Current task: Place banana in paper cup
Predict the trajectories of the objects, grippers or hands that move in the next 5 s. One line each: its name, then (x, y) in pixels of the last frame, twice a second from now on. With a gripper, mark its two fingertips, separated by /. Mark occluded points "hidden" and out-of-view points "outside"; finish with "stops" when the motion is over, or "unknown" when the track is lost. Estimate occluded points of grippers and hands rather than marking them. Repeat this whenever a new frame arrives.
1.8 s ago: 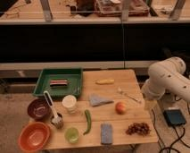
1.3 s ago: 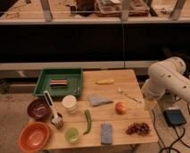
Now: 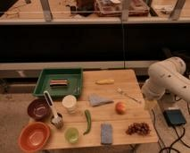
robot's right gripper: (146, 109)/(141, 92) (146, 109)/(141, 91) (138, 94)/(133, 78) (118, 76)/(113, 61) (113, 73)/(109, 59) (110, 80)/(107, 66) (107, 84)/(104, 71) (102, 85)/(100, 73) (100, 88)/(97, 76) (100, 87)/(98, 80) (98, 83)/(98, 83)

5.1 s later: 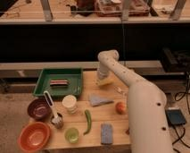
small yellow banana: (105, 82) (104, 73) (99, 75) (93, 78) (84, 82) (76, 85) (70, 89) (66, 93) (68, 94) (69, 96) (70, 100)
robot's right gripper: (98, 82)/(98, 82) (97, 76)/(97, 76) (96, 77)/(96, 76) (83, 80)/(83, 79) (70, 81)/(70, 80) (69, 81)/(69, 80) (60, 92)/(59, 91) (61, 93)/(60, 92) (62, 92)/(62, 91) (65, 98)/(62, 88) (68, 101)/(62, 84)

